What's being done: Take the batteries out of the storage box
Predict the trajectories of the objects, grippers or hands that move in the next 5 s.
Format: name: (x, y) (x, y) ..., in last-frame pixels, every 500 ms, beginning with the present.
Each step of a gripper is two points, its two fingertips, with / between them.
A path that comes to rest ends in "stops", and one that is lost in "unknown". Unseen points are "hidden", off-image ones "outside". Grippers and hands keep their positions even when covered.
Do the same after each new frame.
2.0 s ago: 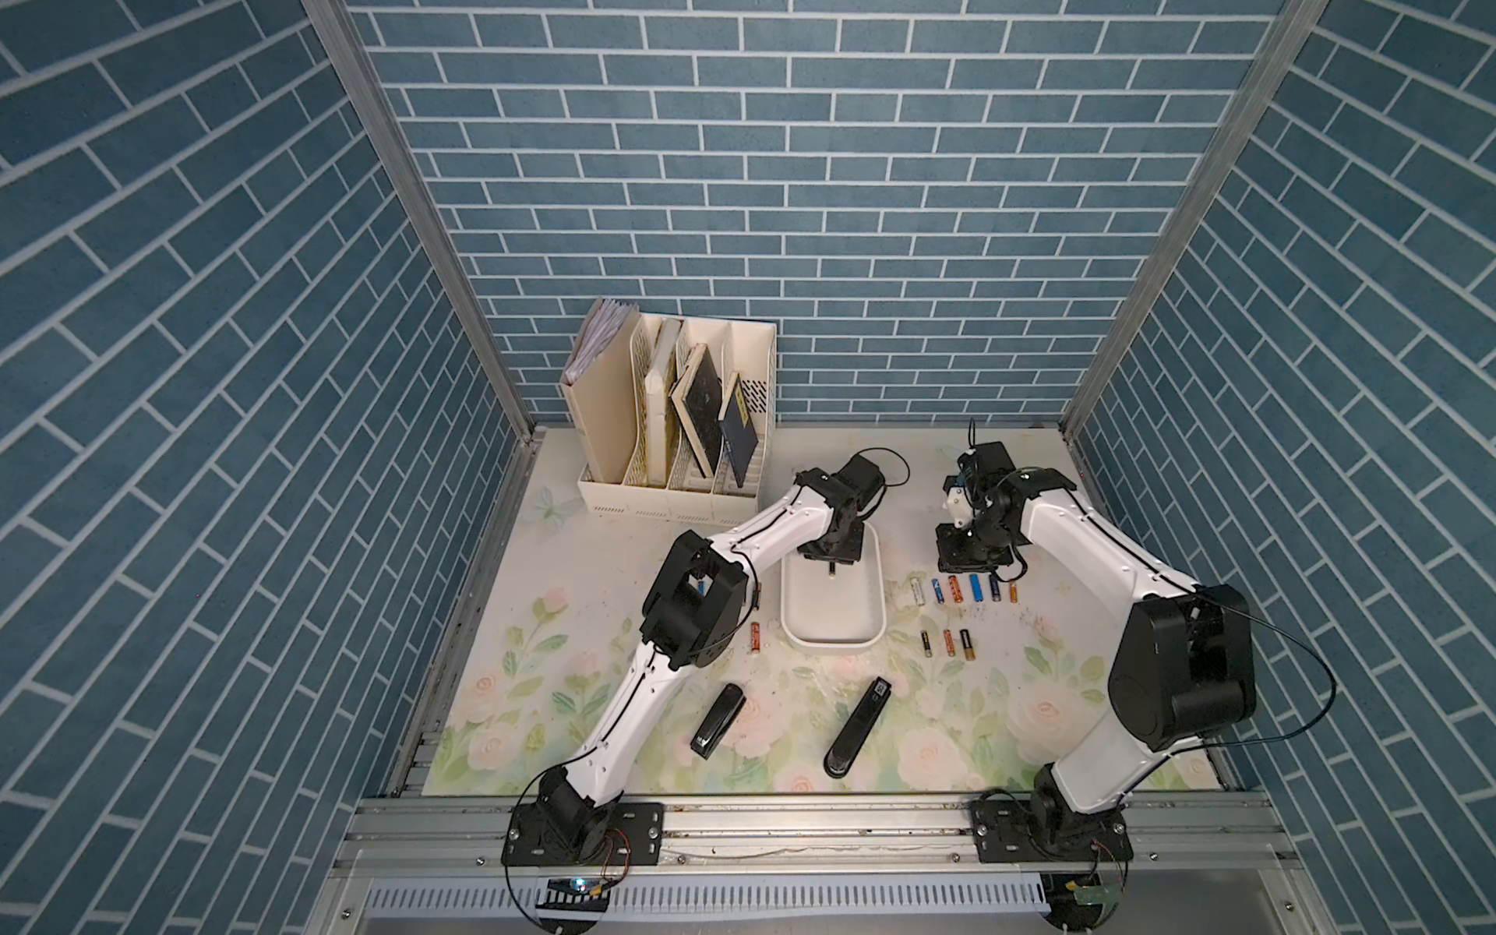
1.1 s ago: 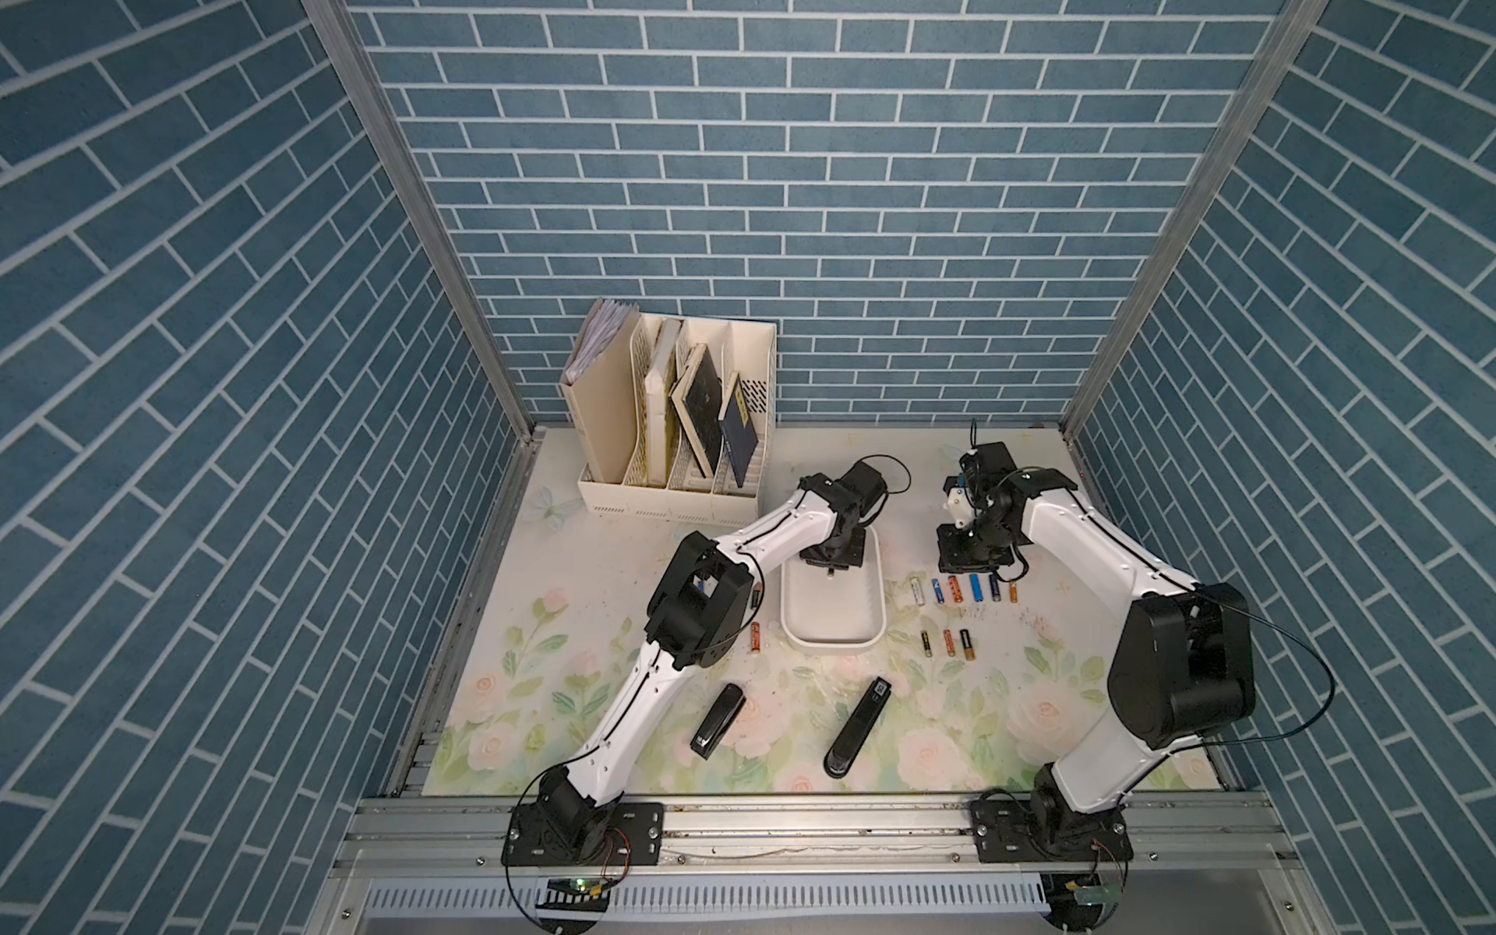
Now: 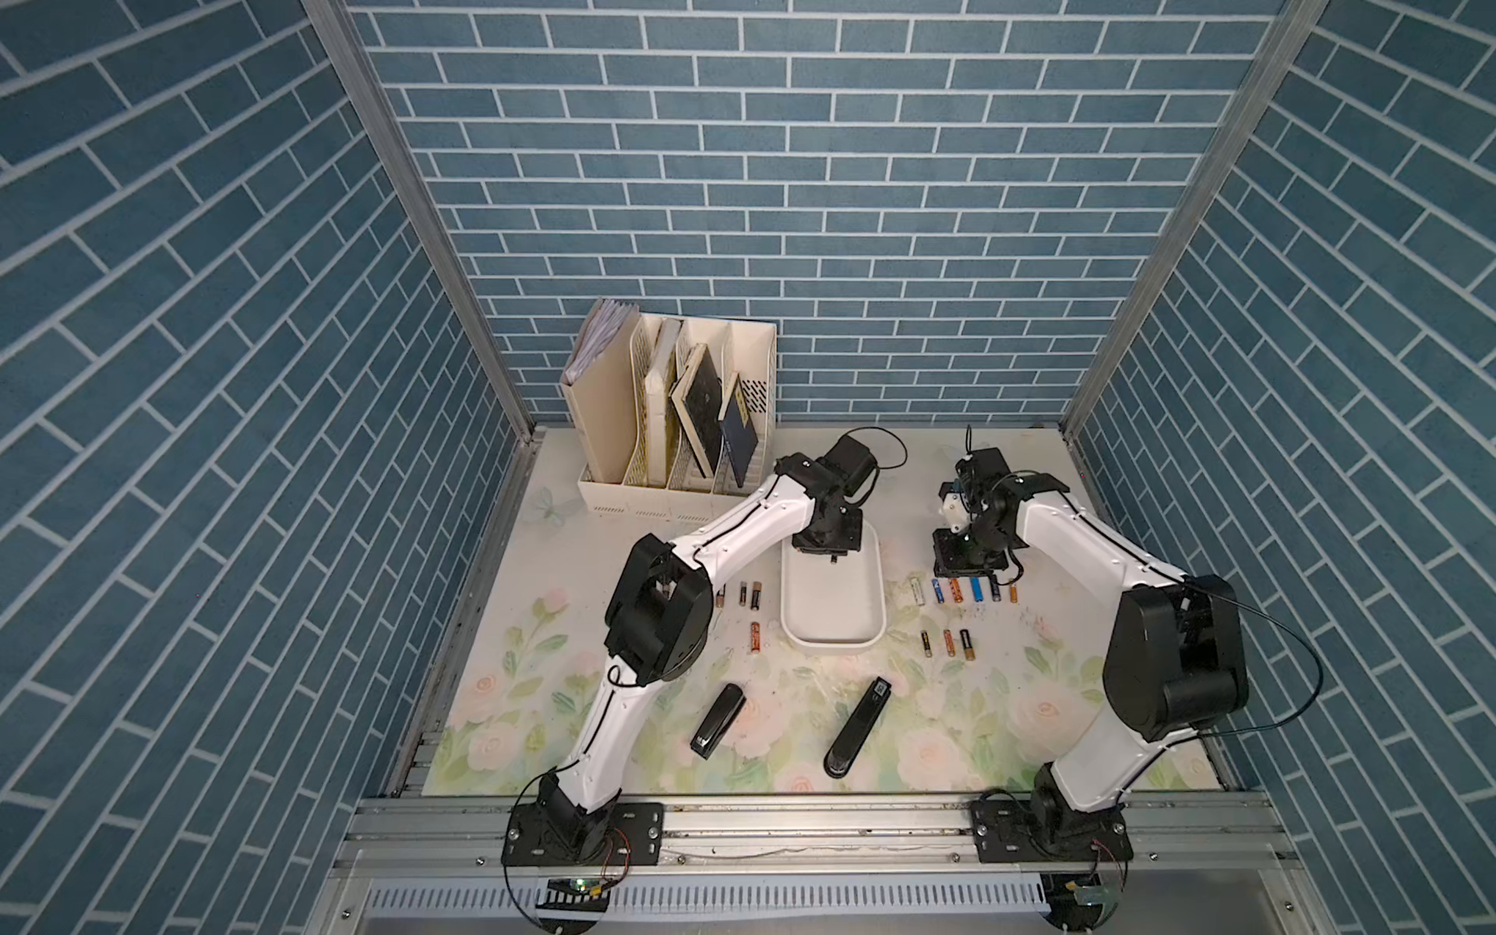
black battery: (834, 552) (788, 574) (741, 596) (735, 620) (739, 633) stops
robot's left gripper: (833, 548)/(840, 549) (795, 549)/(803, 549) (735, 585)/(743, 583) (732, 618)/(740, 616) (735, 632)/(743, 631) (735, 632)/(745, 631) (736, 633)/(744, 632) (733, 635)/(745, 633) (730, 631)/(746, 628) (766, 519)/(796, 519) (804, 516)/(835, 525)

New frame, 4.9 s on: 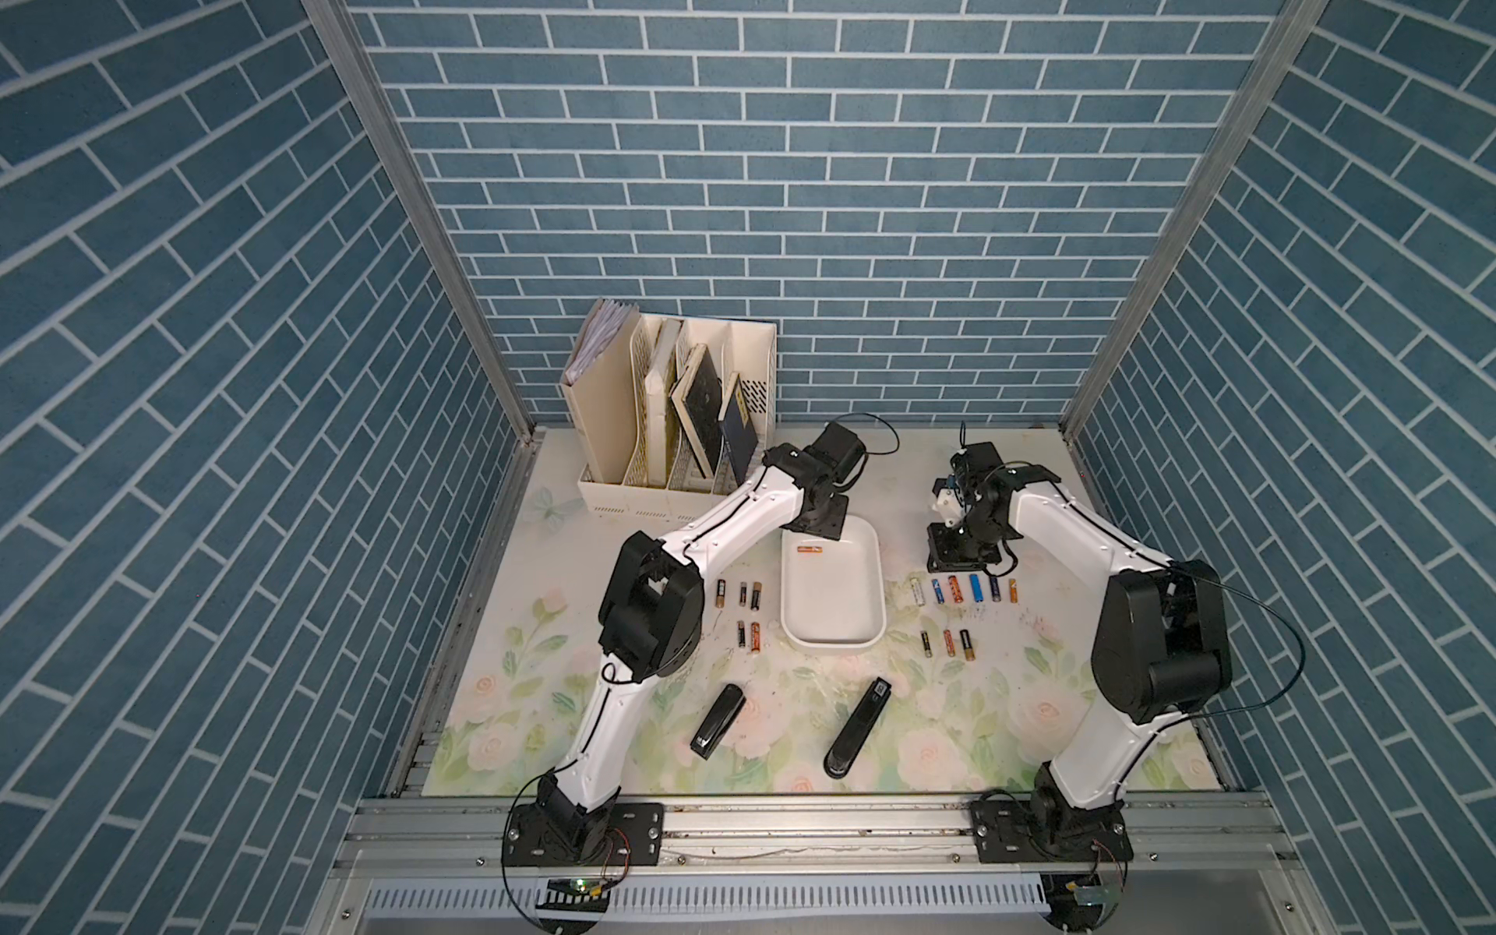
robot's left gripper: (800, 519)/(831, 527) (810, 522)/(839, 532) (811, 528)/(840, 540) (809, 540)/(831, 551) (804, 540)/(831, 552) (806, 547)/(824, 557) (813, 552)/(821, 556) (814, 555)/(820, 558) (816, 550)/(822, 552) (800, 554)/(806, 555) (752, 559)/(759, 560)

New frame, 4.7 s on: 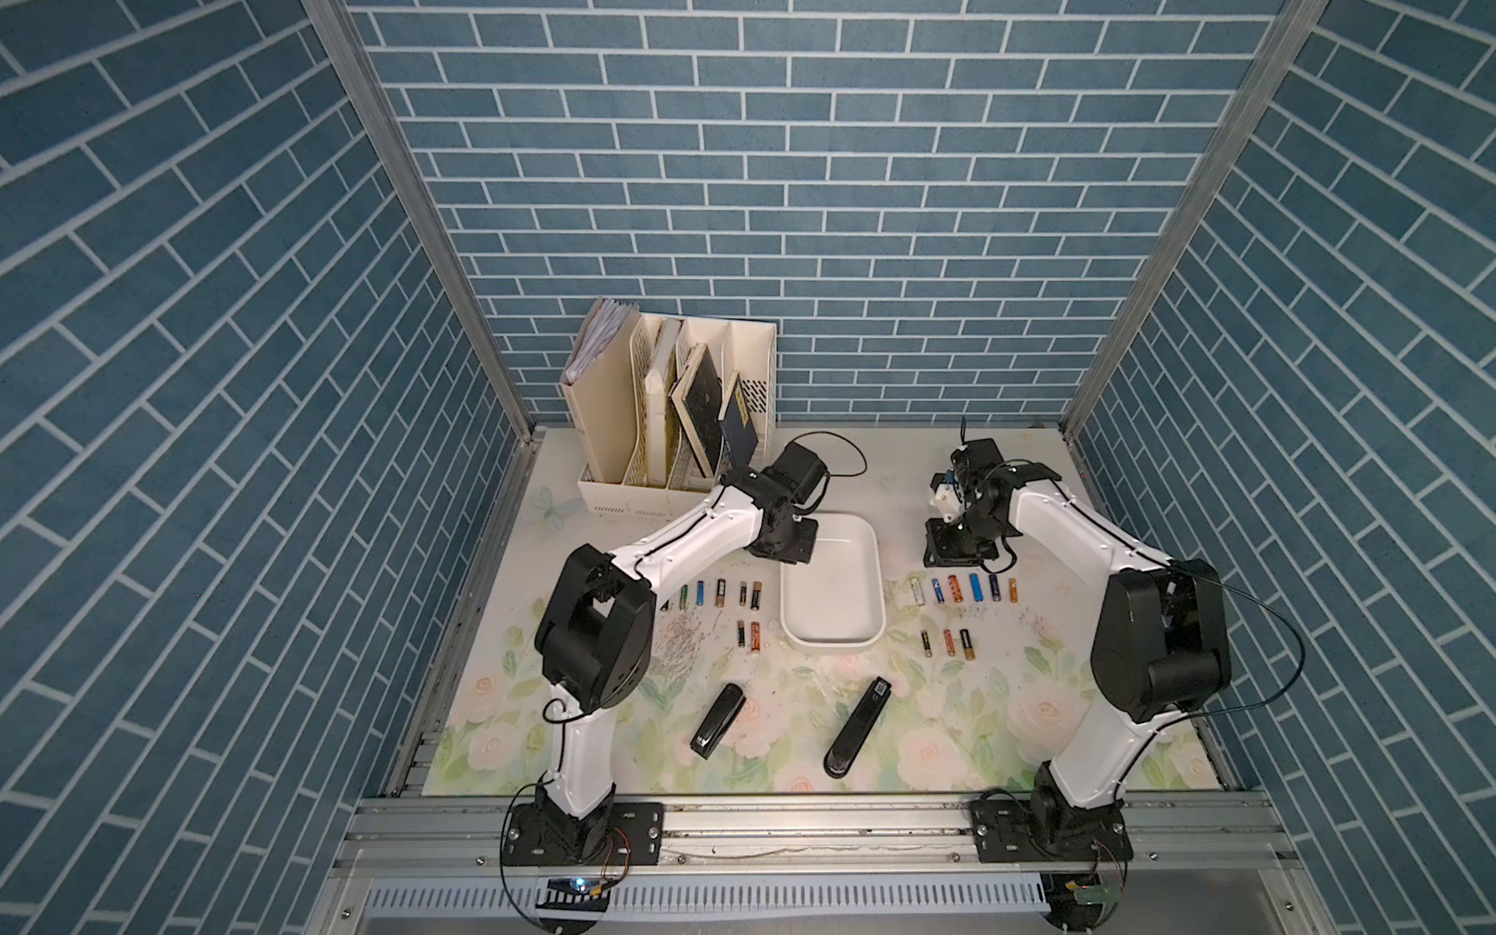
robot's left gripper: (787, 551)/(794, 552) (728, 579)/(736, 579) (712, 630)/(720, 630) (719, 632)/(726, 631) (720, 631)/(729, 631) (715, 634)/(732, 632) (704, 577)/(746, 574) (600, 520)/(665, 504) (548, 550)/(613, 531) (560, 567)/(620, 555) (578, 553)/(636, 548)
robot's right gripper: (927, 563)/(941, 563) (926, 568)/(940, 568) (926, 569)/(940, 568) (926, 569)/(940, 568) (926, 569)/(940, 568) (926, 569)/(940, 569) (919, 556)/(938, 556) (898, 507)/(947, 512) (933, 494)/(988, 500) (969, 516)/(1030, 523) (1001, 527)/(1063, 537)

